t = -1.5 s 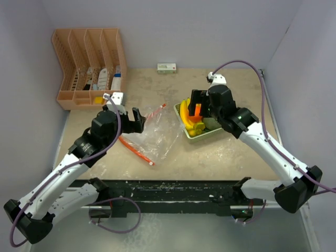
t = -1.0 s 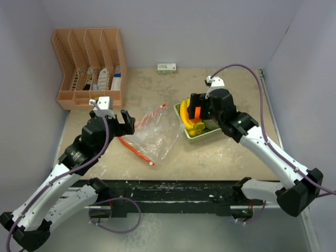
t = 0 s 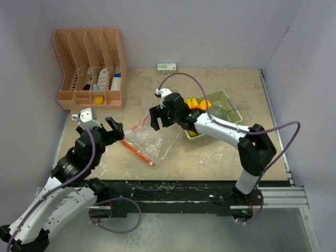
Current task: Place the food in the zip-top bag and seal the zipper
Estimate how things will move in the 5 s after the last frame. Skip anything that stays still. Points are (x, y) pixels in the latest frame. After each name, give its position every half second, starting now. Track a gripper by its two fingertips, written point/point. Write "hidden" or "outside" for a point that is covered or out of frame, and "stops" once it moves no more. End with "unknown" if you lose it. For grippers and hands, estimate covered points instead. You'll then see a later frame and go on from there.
clear zip-top bag with orange zipper: (150, 137) (157, 124) (165, 111) (173, 99) (166, 98) (164, 102) (162, 107) (151, 112) (143, 111) (142, 125) (143, 126)
robot's left gripper: (102, 129)/(121, 124) (104, 133)/(123, 128) (115, 133)/(131, 129) (131, 127)/(143, 130) (139, 122)/(148, 129) (142, 120)/(151, 127) (152, 117)/(156, 120) (150, 117)/(150, 117) (139, 107)/(139, 107) (143, 120)/(143, 120) (144, 120)/(144, 120)
robot's right gripper: (151, 125)/(165, 118) (165, 120)/(165, 120) (184, 98)/(184, 98) (193, 89)/(193, 89) (189, 86)/(189, 86) (187, 89)/(187, 89) (185, 94)/(185, 94) (188, 97)/(197, 99) (174, 109)/(187, 104) (154, 121)/(165, 113) (146, 130)/(156, 123)

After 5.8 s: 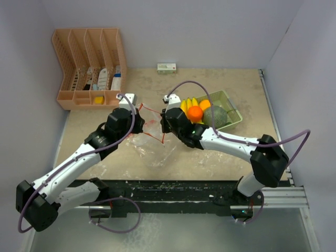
clear zip-top bag with orange zipper: (150, 127) (154, 124) (156, 119) (157, 115) (155, 116) (153, 117) (150, 115) (150, 118) (149, 121) (143, 123) (135, 119)
robot's left gripper: (143, 120)/(144, 120) (143, 124)/(151, 125) (148, 123)/(156, 124) (150, 121)/(159, 121) (149, 116)/(156, 116) (151, 115)/(154, 115) (143, 115)/(143, 115) (140, 123)/(140, 123) (134, 123)/(134, 123) (133, 122)/(133, 122) (124, 117)/(124, 117)
robot's right gripper: (161, 121)/(161, 121) (165, 117)/(165, 117) (165, 114)/(165, 114) (164, 113)/(164, 113) (163, 114)/(163, 114) (160, 116)/(160, 116) (167, 117)/(167, 117) (176, 116)/(176, 116) (171, 119)/(178, 117) (152, 126)/(167, 115) (179, 108)/(197, 105)

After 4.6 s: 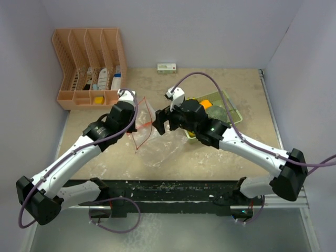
clear zip-top bag with orange zipper: (142, 123) (133, 118) (142, 121) stops
round orange fruit: hidden (195, 113) (195, 113) (195, 115) (196, 115) (197, 117) (196, 115) (196, 116) (192, 116) (163, 118) (155, 121)
robot's left gripper: (132, 121)/(132, 121) (124, 117)/(124, 117) (140, 121)/(140, 121) stops
robot's right gripper: (153, 123)/(169, 112) (186, 107)/(204, 105) (187, 110)/(205, 110) (185, 113)/(202, 112) (189, 104)/(207, 104) (189, 112)/(203, 112) (189, 110)/(207, 109) (187, 116)/(204, 114) (189, 116)/(203, 114) (154, 122)/(164, 115) (146, 126)/(152, 121)

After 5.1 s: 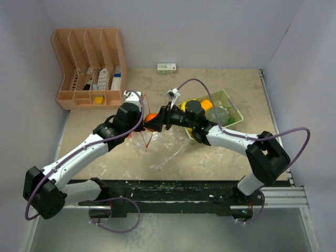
round orange fruit: (153, 122) (163, 118) (160, 128) (150, 136) (152, 129) (153, 126) (154, 129) (155, 135) stops
robot's left gripper: (143, 121)/(143, 121) (143, 121)/(143, 121) (143, 120)/(143, 120) (143, 120)/(143, 120) (144, 122)/(144, 122) (143, 121)/(143, 121) (146, 124)/(146, 124) (148, 129)/(148, 129) stops
robot's right gripper: (144, 125)/(151, 120) (153, 118)/(163, 116) (150, 134)/(158, 129) (143, 142)/(149, 135) (143, 130)/(152, 125) (143, 126)/(154, 121) (145, 129)/(159, 124) (147, 122)/(162, 116) (162, 122)/(175, 119) (171, 123)/(171, 123) (168, 135)/(168, 135)

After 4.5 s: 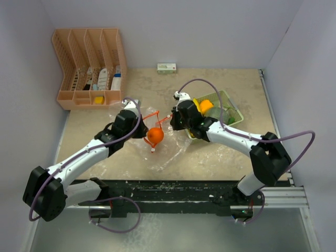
clear zip-top bag with orange zipper: (138, 125) (138, 126) (139, 127) (143, 126) (147, 125) (150, 123) (153, 120) (150, 120) (150, 120) stops
round orange fruit: (155, 135) (153, 137) (151, 138) (149, 135) (147, 132) (150, 128) (155, 124) (154, 124) (152, 125) (144, 126) (145, 126)
robot's left gripper: (148, 129)/(148, 129) (148, 129)/(148, 129) (148, 129)/(148, 129) (148, 127)/(148, 127) (146, 121)/(146, 121) (141, 120)/(141, 120) (134, 124)/(134, 124) (140, 120)/(140, 120) (140, 117)/(140, 117) stops
robot's right gripper: (171, 123)/(171, 123) (168, 135)/(168, 135) (157, 131)/(157, 131) (158, 128)/(158, 127) (161, 131)/(167, 129) (171, 122)/(171, 122) (168, 119)/(175, 116) (176, 117)/(193, 112) (204, 111)/(222, 114) (203, 97)/(219, 100) (200, 103)/(216, 105)

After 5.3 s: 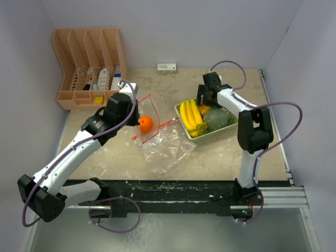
clear zip-top bag with orange zipper: (146, 120) (146, 120) (146, 120) (150, 119) (154, 118) (156, 116) (159, 115) (159, 118) (159, 120) stops
round orange fruit: (145, 124) (144, 125) (144, 126) (145, 127) (147, 128) (149, 127) (155, 127) stops
yellow-orange bell pepper: (205, 108) (206, 107) (206, 102) (195, 102) (180, 108) (170, 111) (165, 113) (162, 120) (160, 125) (159, 128) (159, 128)
robot's left gripper: (139, 115)/(139, 115) (138, 115)/(138, 115) (139, 117)/(139, 117) (150, 116)/(150, 116) (154, 116)/(154, 116) (155, 114)/(155, 114) (159, 117)/(159, 117) (158, 116)/(158, 116) (155, 118)/(155, 118) stops
robot's right gripper: (200, 105)/(215, 107) (203, 105)/(212, 106) (205, 94)/(215, 95) (198, 97)/(208, 97) (168, 114)/(174, 111) (165, 114)/(171, 112) (161, 102)/(175, 100) (170, 108)/(187, 106) (211, 108)/(228, 116) (223, 102)/(235, 115) (225, 107)/(236, 118)

